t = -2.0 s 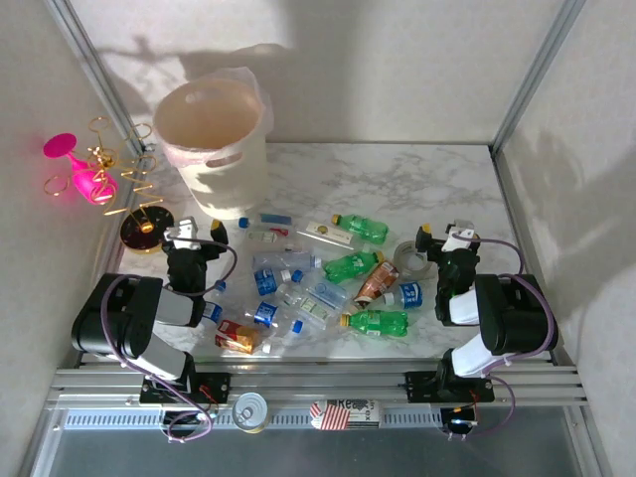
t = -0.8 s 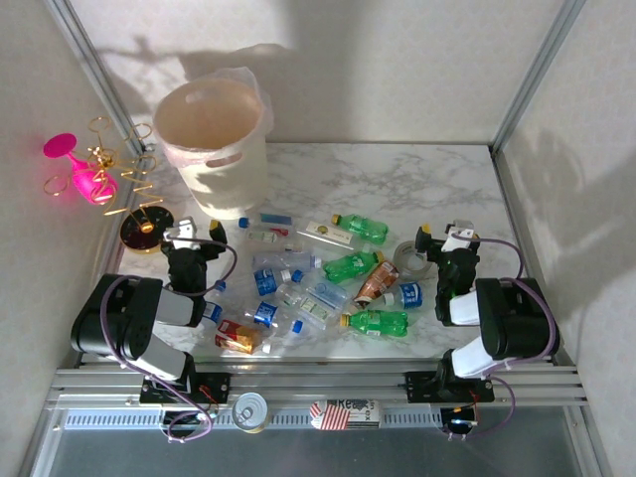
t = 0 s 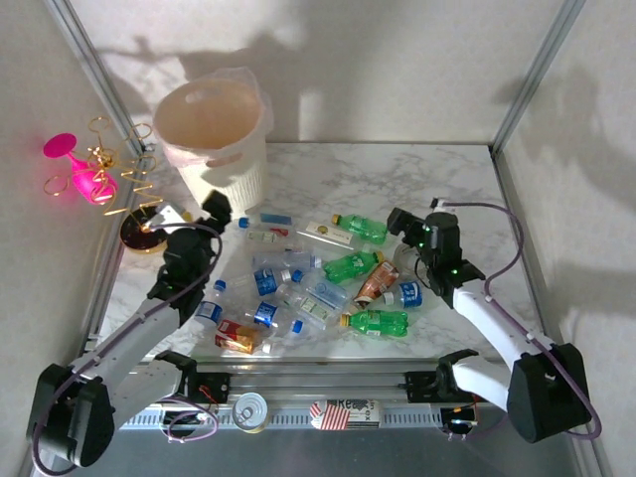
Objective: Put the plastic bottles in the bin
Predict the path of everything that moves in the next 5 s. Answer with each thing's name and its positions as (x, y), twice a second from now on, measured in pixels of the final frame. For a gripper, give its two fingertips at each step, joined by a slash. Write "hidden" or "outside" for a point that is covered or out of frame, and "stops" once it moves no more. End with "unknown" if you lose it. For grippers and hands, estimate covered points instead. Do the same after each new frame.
clear bottle with blue label and white cap: (415, 294) (415, 294) (415, 294) (415, 294) (416, 294) (410, 284) (374, 241) (355, 222) (347, 219) (324, 202) (284, 167)
robot's left gripper: (189, 212)/(213, 192) (257, 208)/(284, 195) (264, 213)/(293, 202) (257, 220)/(286, 210) (255, 220)/(284, 209) (252, 216)/(281, 205) (283, 192)/(310, 197) (323, 222)/(344, 234) (334, 227)/(351, 237) (331, 226)/(344, 232) (287, 178)/(303, 180)
robot's right gripper: (398, 212)/(428, 225) (389, 252)/(423, 266) (420, 262)/(445, 288) (419, 277)/(435, 304) (418, 280)/(431, 304) (421, 270)/(432, 287) (381, 214)/(393, 224) (338, 209)/(349, 214) (335, 207)/(346, 211) (332, 198)/(352, 206) (355, 185)/(383, 195)

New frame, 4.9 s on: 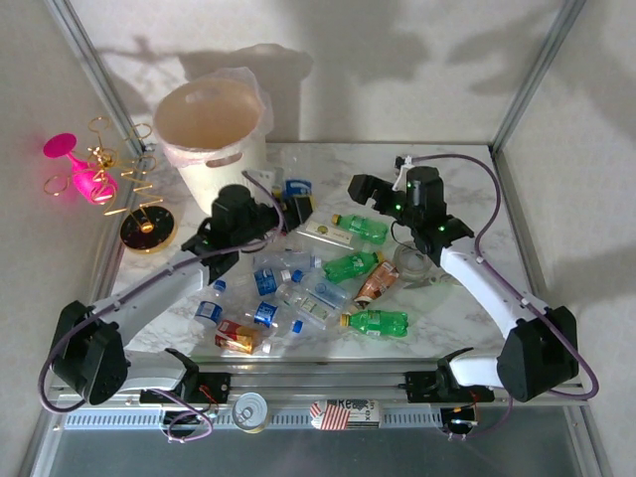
clear bottle with blue label and white cap: (297, 181) (229, 113) (198, 87) hidden hidden hidden hidden hidden hidden hidden hidden
brown coffee bottle: (377, 283) (377, 283) (377, 283) (377, 283) (377, 283) (377, 283) (377, 283) (377, 283) (374, 284) (365, 264) (356, 242)
robot's left gripper: (296, 195)/(312, 198) (225, 108)/(245, 104) (202, 106)/(221, 97) (201, 121)/(234, 108) (208, 94)/(246, 84) (247, 178)/(277, 174) (278, 222)/(304, 216) (280, 223)/(306, 217) (274, 218)/(300, 210) (273, 218)/(299, 210) (292, 211)/(318, 213)
robot's right gripper: (353, 183)/(380, 192) (355, 194)/(384, 203) (356, 199)/(386, 205) (356, 206)/(386, 209) (353, 211)/(382, 214) (360, 231)/(391, 237) (371, 259)/(399, 271) (367, 272)/(393, 286) (368, 270)/(385, 281) (371, 258)/(385, 268) (353, 216)/(368, 221)

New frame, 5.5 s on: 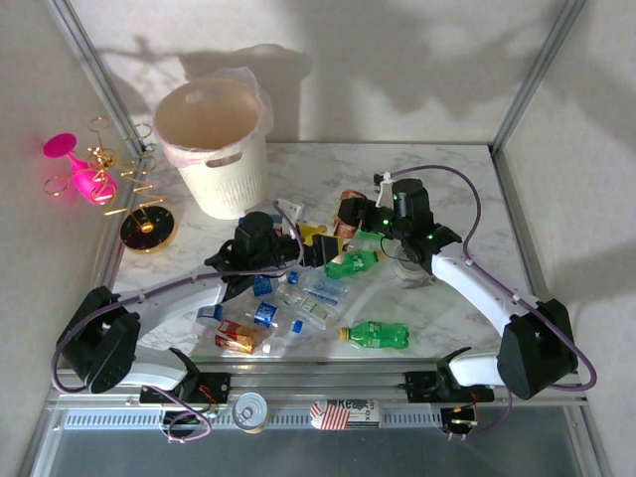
brown coffee bottle: (347, 220) (343, 219) (331, 202) (319, 185) (240, 94) (195, 82) hidden hidden hidden hidden hidden
robot's left gripper: (322, 232)/(342, 241) (335, 240)/(350, 246) (339, 238)/(348, 242) (318, 208)/(327, 210) (250, 122)/(261, 121) (205, 111)/(216, 106) (202, 120)/(225, 108) (211, 114)/(243, 102) (283, 186)/(311, 184) (287, 224)/(314, 221) (273, 228)/(300, 224)
robot's right gripper: (339, 208)/(352, 211) (335, 206)/(348, 210) (332, 205)/(352, 210) (360, 188)/(388, 196) (366, 199)/(393, 208) (368, 209)/(394, 218) (369, 213)/(396, 221) (368, 219)/(396, 228) (356, 254)/(387, 265) (349, 308)/(383, 324) (356, 331)/(387, 354)

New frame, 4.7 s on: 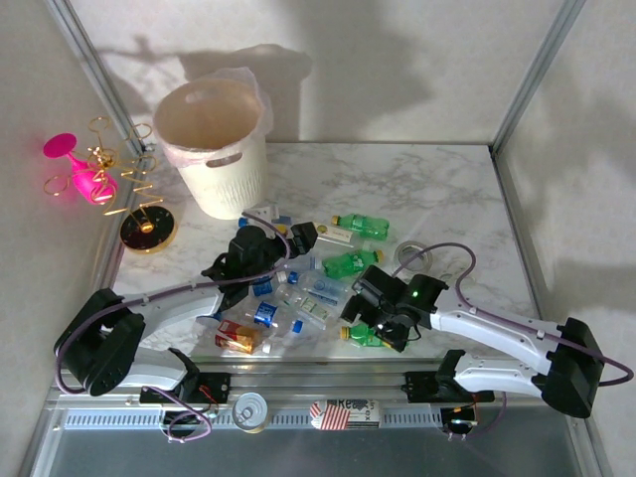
green bottle with yellow cap: (378, 335) (376, 328) (364, 311) (367, 310) (352, 264) (321, 235) (304, 225) (302, 224) (298, 216) (256, 142) hidden
robot's left gripper: (285, 227)/(312, 224) (265, 229)/(293, 225) (255, 227)/(283, 222) (250, 227)/(279, 221) (264, 226)/(290, 223) (279, 230)/(300, 231) (293, 235)/(314, 239) (303, 234)/(315, 236) (298, 227)/(311, 230) (261, 142)/(278, 142) (196, 97)/(216, 91)
robot's right gripper: (350, 320)/(383, 340) (359, 321)/(387, 347) (357, 295)/(384, 317) (364, 294)/(380, 304) (347, 243)/(363, 249) (307, 210)/(320, 214) (294, 213)/(306, 216) (293, 214)/(304, 216) (300, 200)/(322, 203) (322, 205)/(350, 207) (326, 211)/(355, 213)

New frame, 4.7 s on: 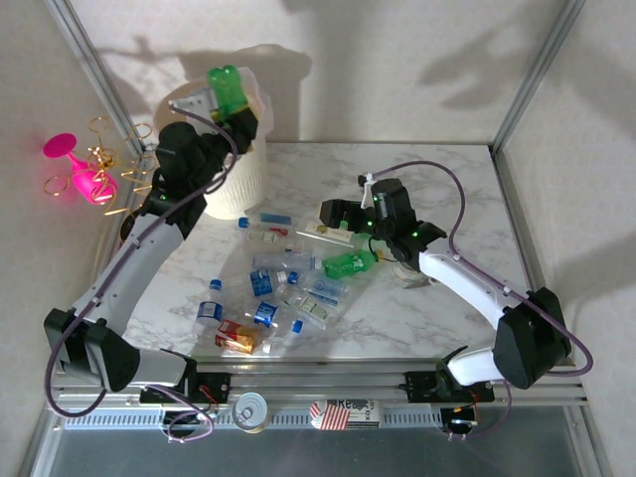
green bottle with yellow cap: (351, 264) (351, 264) (351, 264) (351, 264) (350, 264) (349, 264) (349, 262) (348, 253) (347, 244) (344, 235) (338, 226)
robot's left gripper: (230, 111)/(250, 108) (196, 102)/(215, 95) (198, 114)/(231, 102) (216, 101)/(252, 92) (259, 185)/(288, 181) (263, 224)/(290, 219) (255, 221)/(282, 214) (249, 221)/(276, 213) (248, 221)/(275, 214) (289, 219)/(314, 228) (312, 230)/(333, 243)
robot's right gripper: (324, 209)/(353, 212) (329, 214)/(358, 216) (332, 218)/(361, 219) (330, 223)/(359, 224) (332, 242)/(363, 247) (345, 252)/(370, 268) (342, 251)/(361, 269) (343, 249)/(358, 265) (346, 241)/(362, 255) (339, 224)/(358, 230) (327, 220)/(344, 222)

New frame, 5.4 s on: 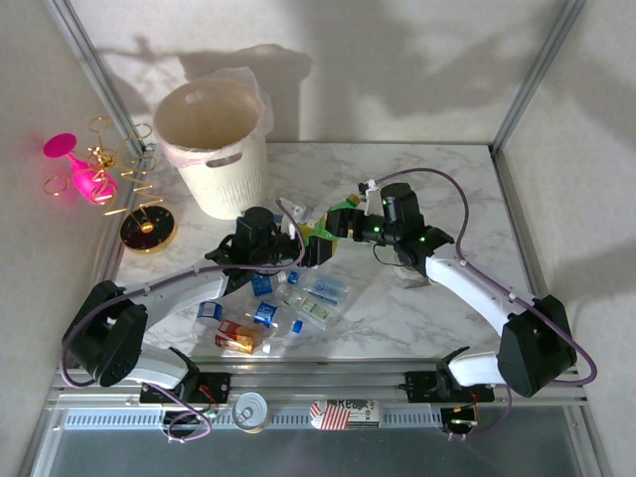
green bottle with yellow cap: (333, 220) (309, 187) (285, 155) (250, 108) (222, 90) hidden hidden hidden hidden hidden hidden
robot's left gripper: (319, 233)/(335, 243) (321, 232)/(334, 240) (295, 209)/(311, 215) (244, 121)/(265, 118) (209, 110)/(230, 102) (203, 117)/(237, 105) (182, 144)/(218, 131) (188, 267)/(218, 248) (183, 296)/(211, 271) (192, 317)/(223, 295) (192, 320)/(221, 300)
robot's right gripper: (325, 221)/(341, 223) (326, 215)/(348, 218) (350, 204)/(378, 211) (347, 216)/(374, 222) (348, 219)/(375, 223) (349, 218)/(375, 222) (342, 222)/(368, 225) (333, 229)/(357, 233) stops

